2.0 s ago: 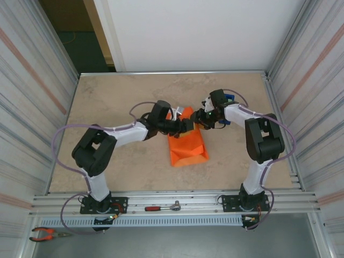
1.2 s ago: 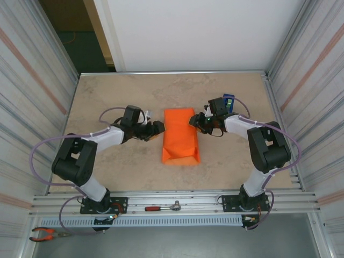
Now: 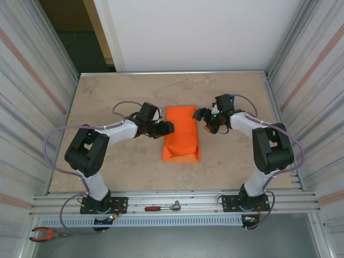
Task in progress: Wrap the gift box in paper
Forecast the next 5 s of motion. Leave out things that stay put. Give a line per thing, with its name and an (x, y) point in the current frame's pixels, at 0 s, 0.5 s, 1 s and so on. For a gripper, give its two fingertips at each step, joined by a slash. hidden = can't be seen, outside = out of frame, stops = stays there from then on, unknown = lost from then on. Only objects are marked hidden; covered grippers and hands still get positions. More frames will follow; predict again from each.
piece of clear tape: hidden (227, 112) (227, 112) (227, 112) (227, 112) (227, 112) (227, 112) (228, 114) (225, 120) (213, 118) (202, 117)
robot's right gripper: (194, 118)/(204, 126) (235, 99)/(239, 108) (228, 104)/(231, 110) (229, 108)/(231, 112) (229, 109)/(230, 111) (229, 110)/(229, 111) (229, 109)/(229, 109) (229, 111)/(229, 111) (228, 121)/(228, 121) (224, 122)/(224, 122) (210, 113)/(210, 113)

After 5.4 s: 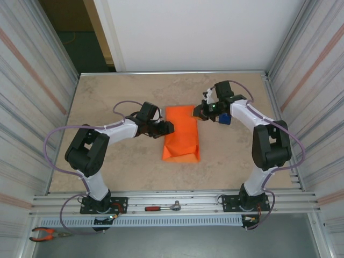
piece of clear tape: (192, 116) (193, 121) (194, 124) stops
robot's right gripper: (192, 115)/(192, 115) (194, 124)/(194, 124) (193, 124)/(195, 124) (192, 124)/(195, 124) (191, 124)/(195, 124) (191, 124)/(195, 124) (192, 121)/(200, 122) (194, 119)/(195, 120) (195, 126)/(195, 126) (198, 127)/(198, 127) (198, 129)/(198, 129)

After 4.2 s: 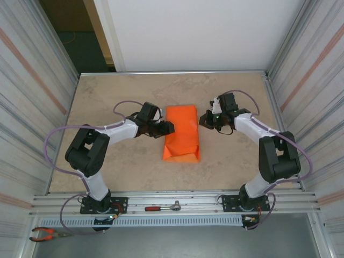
robot's left gripper: (167, 133)/(173, 131) (167, 133)/(173, 131) (167, 133)/(173, 131) (167, 134)/(174, 131) (166, 133)/(174, 131) (156, 116)/(168, 114) (157, 124)/(169, 122) (169, 114)/(176, 111) (173, 113)/(174, 113) (169, 110)/(177, 107) (156, 120)/(166, 118)
robot's right gripper: (199, 123)/(199, 123) (199, 129)/(199, 129) (199, 129)/(199, 129) (195, 117)/(195, 117) (190, 121)/(190, 121) (191, 112)/(206, 117) (193, 120)/(208, 125) (187, 109)/(200, 116) (189, 114)/(191, 115) (192, 103)/(203, 112) (194, 123)/(209, 130)

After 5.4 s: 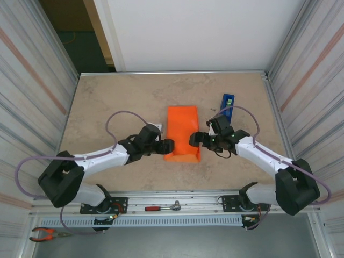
robot's left gripper: (161, 144)/(172, 144) (161, 147)/(173, 149) (162, 145)/(175, 147) (166, 147)/(179, 151) (165, 142)/(179, 147) (166, 143)/(178, 148) (166, 143)/(178, 148) (160, 145)/(171, 147) (167, 150)/(171, 150) (162, 140)/(175, 144) (176, 127)/(185, 138)
robot's right gripper: (192, 142)/(208, 145) (193, 148)/(209, 150) (191, 148)/(207, 150) (190, 147)/(207, 150) (190, 148)/(206, 150) (190, 148)/(206, 150) (196, 148)/(200, 149) (197, 148)/(198, 148) (190, 147)/(201, 149) (192, 146)/(209, 149) (204, 144)/(219, 151)

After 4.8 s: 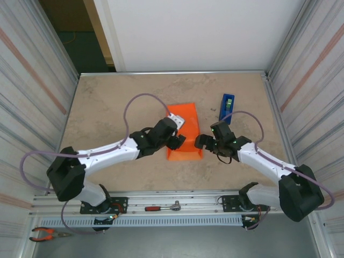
robot's left gripper: (170, 127)/(181, 136) (178, 132)/(185, 144) (180, 133)/(185, 144) (181, 133)/(186, 144) (179, 132)/(186, 143) (163, 139)/(174, 143) (162, 146)/(169, 147) (161, 147)/(168, 148) (163, 146)/(171, 148) (166, 144)/(171, 145) (166, 147)/(168, 148)
robot's right gripper: (198, 143)/(215, 147) (204, 145)/(219, 152) (197, 148)/(212, 155) (198, 147)/(204, 149) (199, 147)/(199, 147) (197, 148)/(197, 148) (193, 149)/(197, 150) (191, 144)/(206, 148) (192, 141)/(204, 145) (194, 142)/(201, 144) (195, 143)/(200, 144)

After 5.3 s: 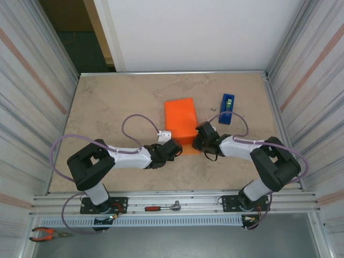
robot's left gripper: (165, 147)/(166, 148) (166, 148)/(166, 148) (163, 148)/(166, 149) (158, 144)/(166, 144) (163, 143)/(172, 144) stops

